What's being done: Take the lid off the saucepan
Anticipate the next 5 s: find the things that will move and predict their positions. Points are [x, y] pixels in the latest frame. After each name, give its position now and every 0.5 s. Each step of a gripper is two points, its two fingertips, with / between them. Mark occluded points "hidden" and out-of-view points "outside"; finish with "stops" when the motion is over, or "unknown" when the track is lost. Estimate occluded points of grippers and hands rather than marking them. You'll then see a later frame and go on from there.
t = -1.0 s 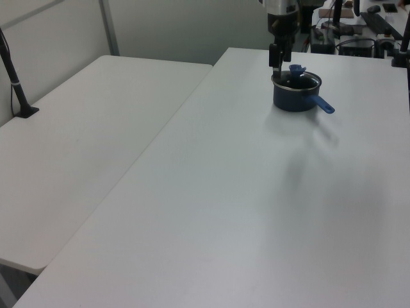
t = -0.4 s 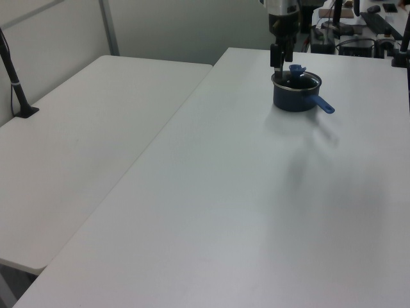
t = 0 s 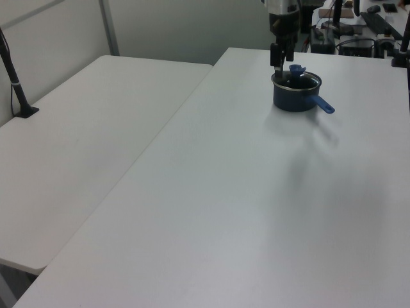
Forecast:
glass lid with blue knob: [297, 79] [297, 79] [297, 79] [297, 79] [297, 79] [297, 79] [296, 79] [294, 75] [277, 85] [275, 115] [284, 144]
gripper: [289, 62]/[280, 77] [291, 58]/[280, 73] [302, 45]/[288, 58] [313, 44]/[296, 53] [311, 57]/[293, 64] [306, 67]/[288, 74] [301, 73]/[289, 78] [300, 69]/[290, 73] [281, 69]/[271, 73] [276, 110]/[267, 118] [286, 136]/[279, 146]

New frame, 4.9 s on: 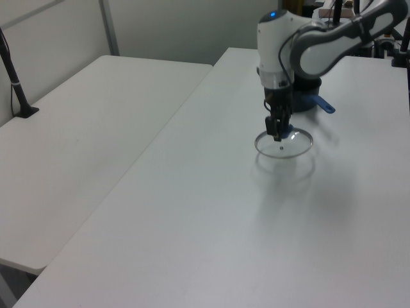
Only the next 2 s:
glass lid with blue knob: [284, 141] [287, 155] stops
gripper: [284, 131]/[277, 141] [288, 148]/[282, 158] [289, 143]/[281, 158] [287, 102]/[276, 119] [304, 62]/[298, 79]

